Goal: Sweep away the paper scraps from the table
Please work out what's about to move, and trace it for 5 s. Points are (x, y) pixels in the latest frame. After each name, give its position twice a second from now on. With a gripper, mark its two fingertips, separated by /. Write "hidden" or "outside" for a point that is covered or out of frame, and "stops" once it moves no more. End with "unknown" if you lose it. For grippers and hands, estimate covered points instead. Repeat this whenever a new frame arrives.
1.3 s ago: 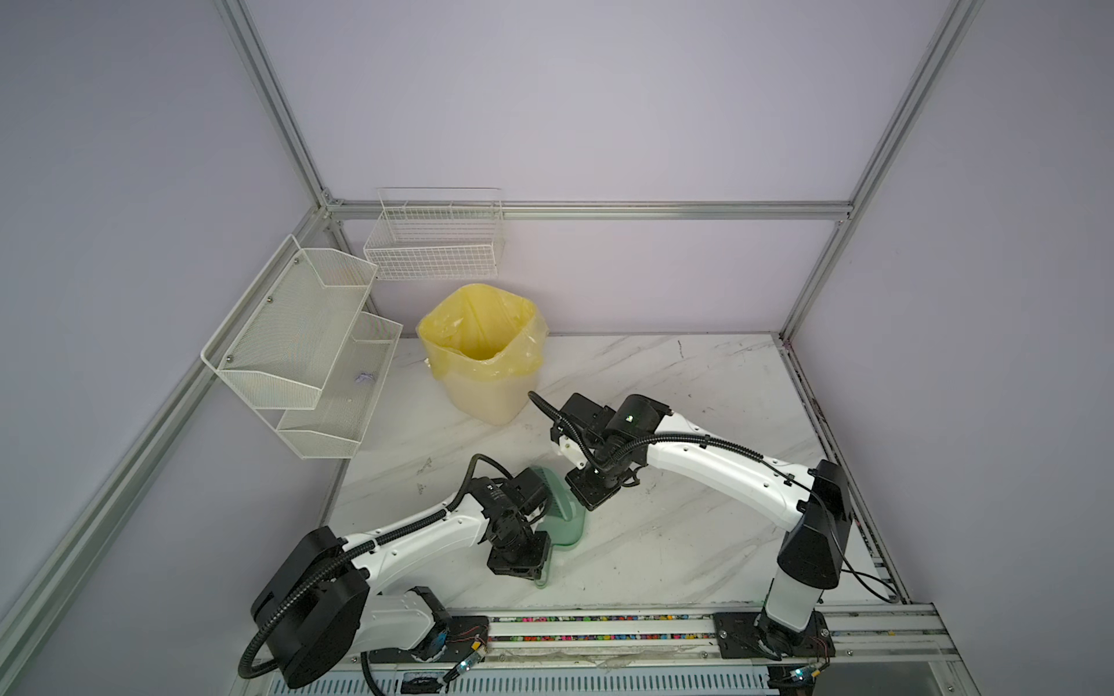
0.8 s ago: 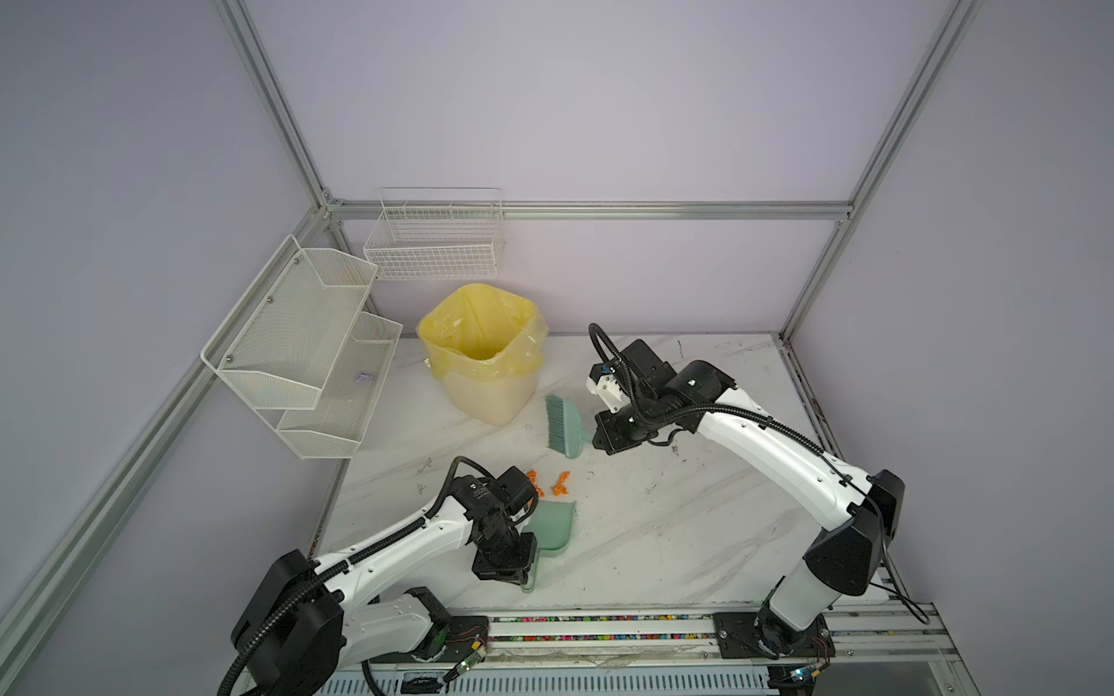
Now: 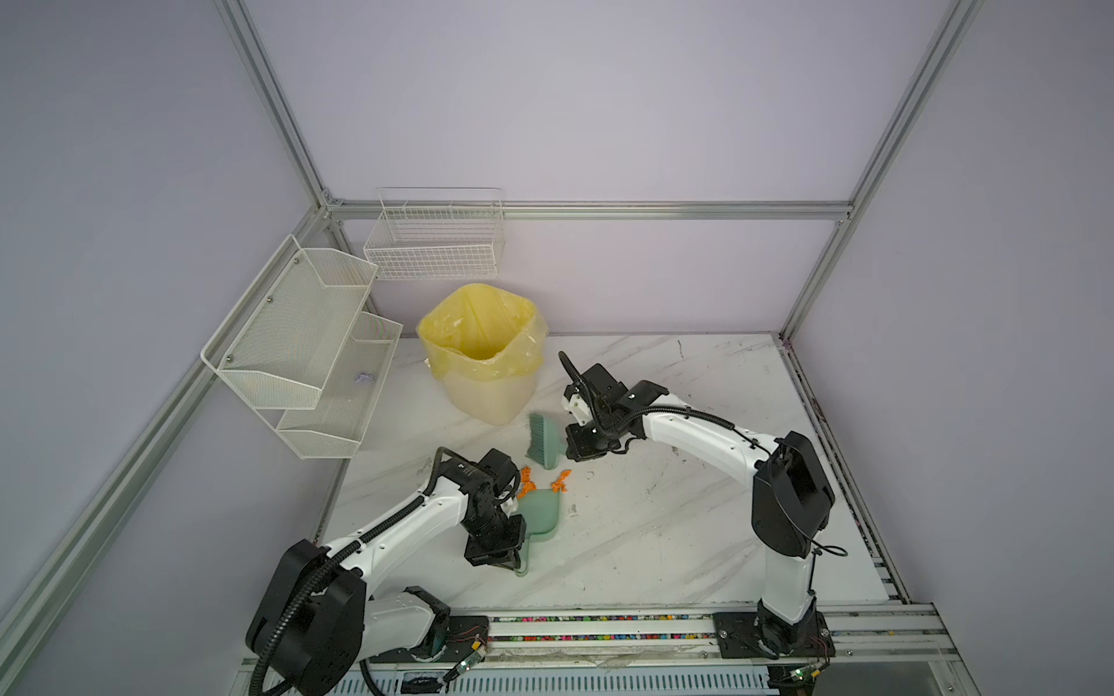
green dustpan: (536, 519) (535, 517) (539, 515) (546, 515) (551, 512) (556, 504) (569, 457) (565, 387) (530, 319) (502, 286) (480, 277)
green hand brush: (547, 442) (533, 492) (575, 438) (589, 431) (572, 461) (579, 447) (615, 402) (631, 385) stops
orange paper scrap: (526, 482) hidden (529, 531) (533, 532) (538, 529) (543, 520) (556, 476) (552, 408) (518, 342) (494, 315) (477, 315)
orange paper scrap: (559, 480) hidden (562, 477) (562, 477) (551, 488) hidden hidden (551, 397) (527, 336) (505, 311) (484, 311)
robot's left gripper: (518, 567)/(518, 567) (517, 564)/(517, 564) (519, 559)/(519, 559) (522, 568)/(522, 568) (529, 559)/(529, 559) (532, 553)/(532, 553) (546, 508)/(546, 508) (567, 443)/(567, 443) (545, 369)/(545, 369) (516, 335)/(516, 335) (507, 318)/(507, 318)
robot's right gripper: (568, 457)/(570, 456) (550, 502)/(553, 501) (605, 432)/(607, 432) (614, 446)/(617, 446) (589, 481)/(591, 479) (588, 487)/(591, 485) (644, 421)/(647, 421) (649, 408)/(652, 408) stops

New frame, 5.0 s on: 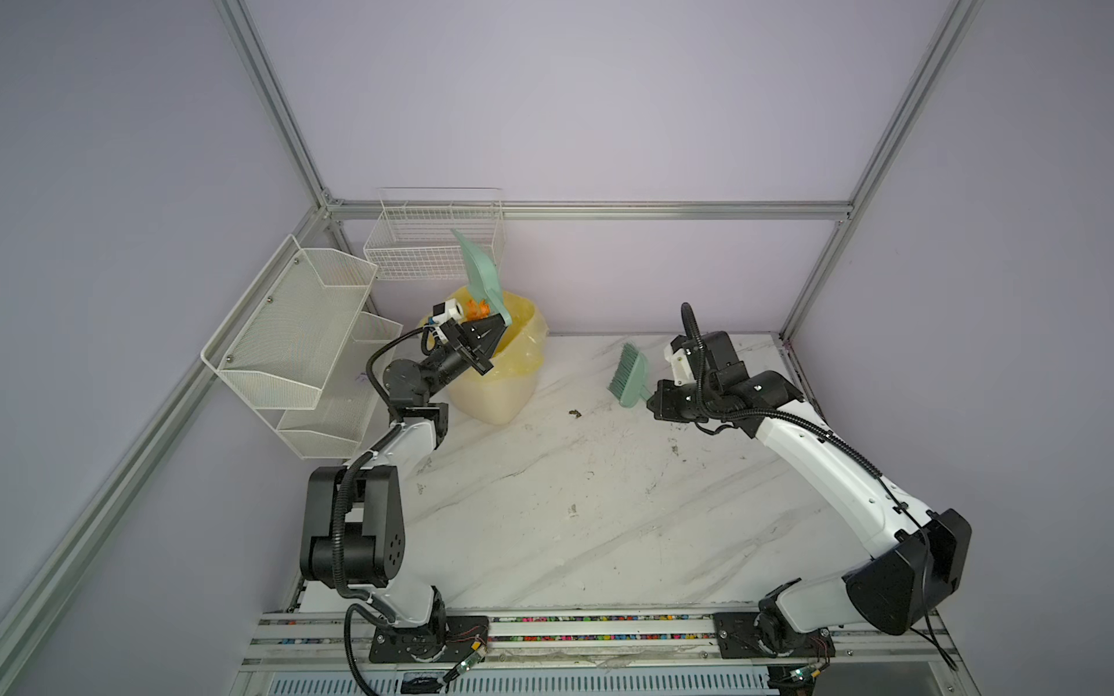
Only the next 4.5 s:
green dustpan: (480, 277) (496, 281) (586, 324) (631, 426) (628, 433) stops
green hand brush: (630, 378) (637, 367) (664, 347) (656, 357) (648, 393) (635, 419) (634, 430) stops
robot's left gripper: (507, 318)/(507, 318) (511, 325)/(511, 325) (605, 388)/(605, 388) (602, 471)/(602, 471) (604, 472)/(604, 472) (601, 464)/(611, 466) (587, 422)/(612, 428) (456, 427)/(504, 424) (414, 437)/(459, 427) (405, 434)/(448, 425)
robot's right gripper: (649, 404)/(652, 405) (648, 401)/(651, 401) (688, 363)/(691, 364) (669, 396)/(671, 398) (659, 428)/(660, 430) (647, 450)/(648, 452) (647, 442)/(661, 451) (682, 396)/(716, 414) (730, 397)/(771, 417) (731, 403)/(772, 420)

